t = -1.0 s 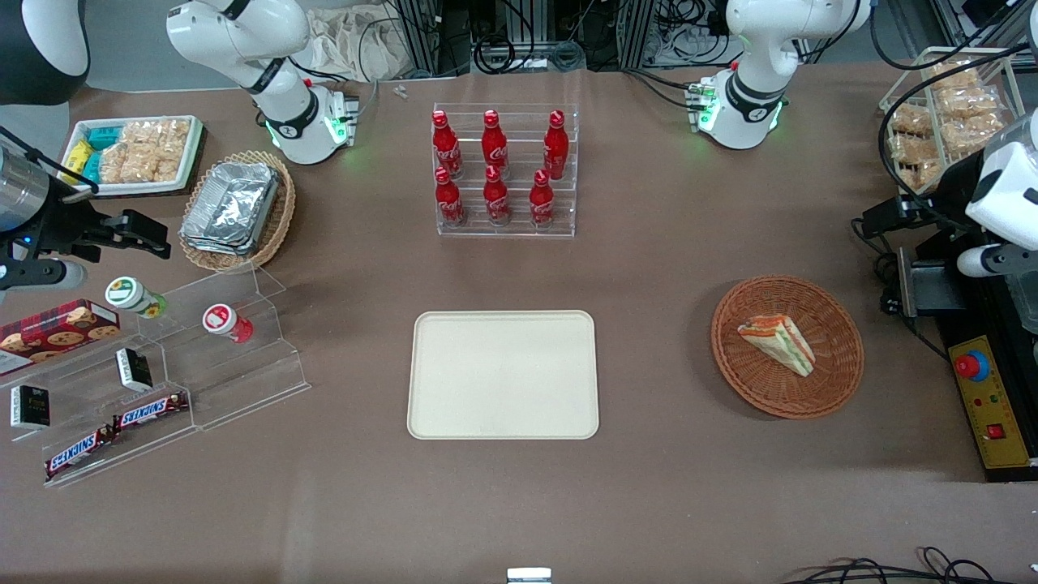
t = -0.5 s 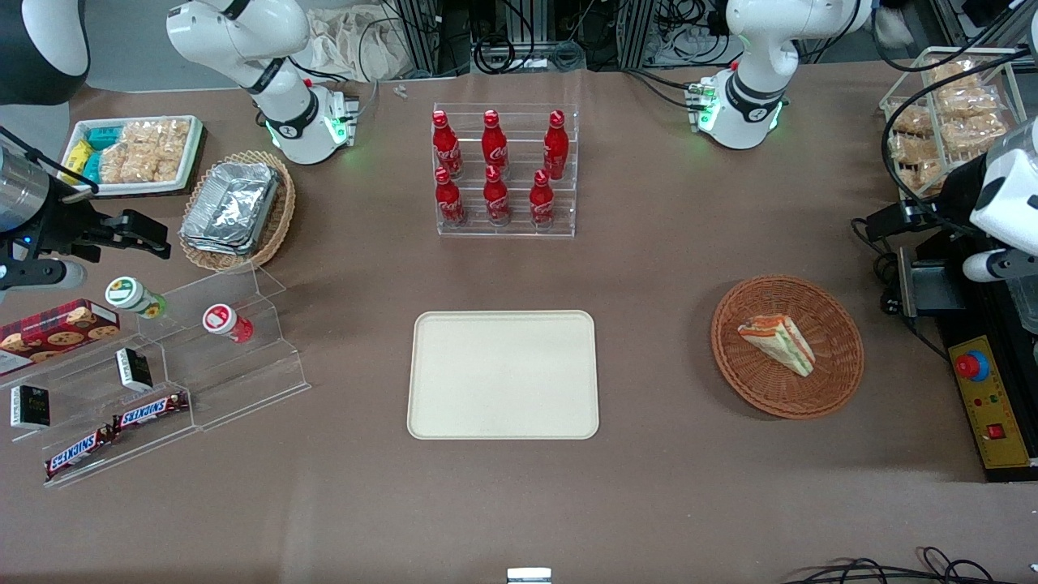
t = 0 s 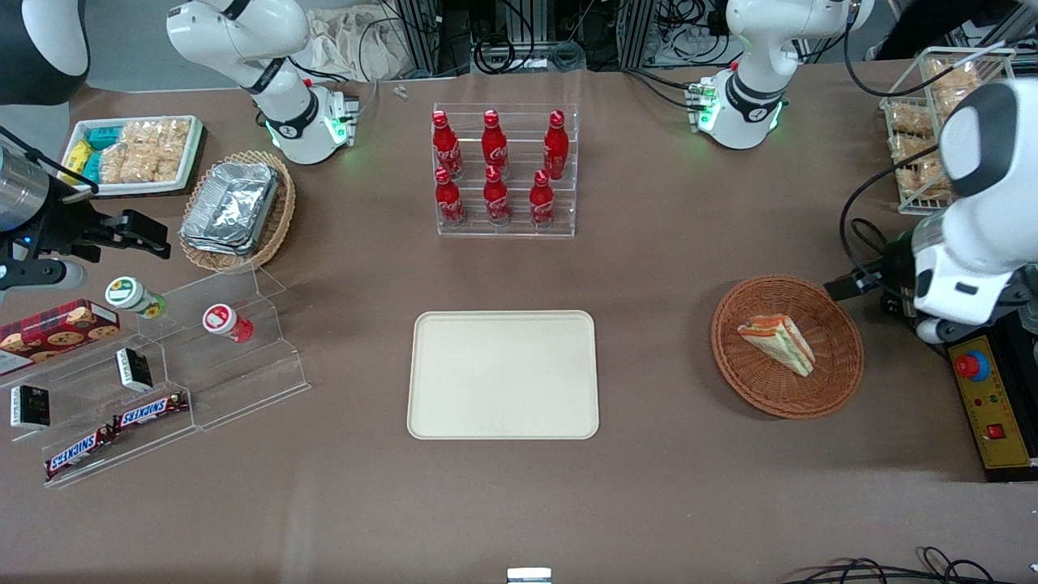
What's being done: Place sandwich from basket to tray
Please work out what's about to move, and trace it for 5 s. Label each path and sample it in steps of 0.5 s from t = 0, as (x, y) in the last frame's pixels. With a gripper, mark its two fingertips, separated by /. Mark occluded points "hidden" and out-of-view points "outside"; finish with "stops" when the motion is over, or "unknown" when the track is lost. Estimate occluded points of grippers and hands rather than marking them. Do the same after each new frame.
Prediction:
wrapped triangular sandwich: (778, 342) (778, 342) (778, 342) (771, 341) (739, 337) (708, 333) (671, 332) (610, 347) (573, 356) stops
gripper: (834, 298)/(883, 273) (793, 334)/(827, 305) (778, 352)/(803, 319) (777, 350)/(787, 335) (797, 351)/(803, 343) (762, 313)/(770, 310) (661, 313)/(670, 312) (579, 320)/(587, 321) (571, 347)/(581, 348) (559, 356)/(595, 356) (630, 375)/(681, 362)

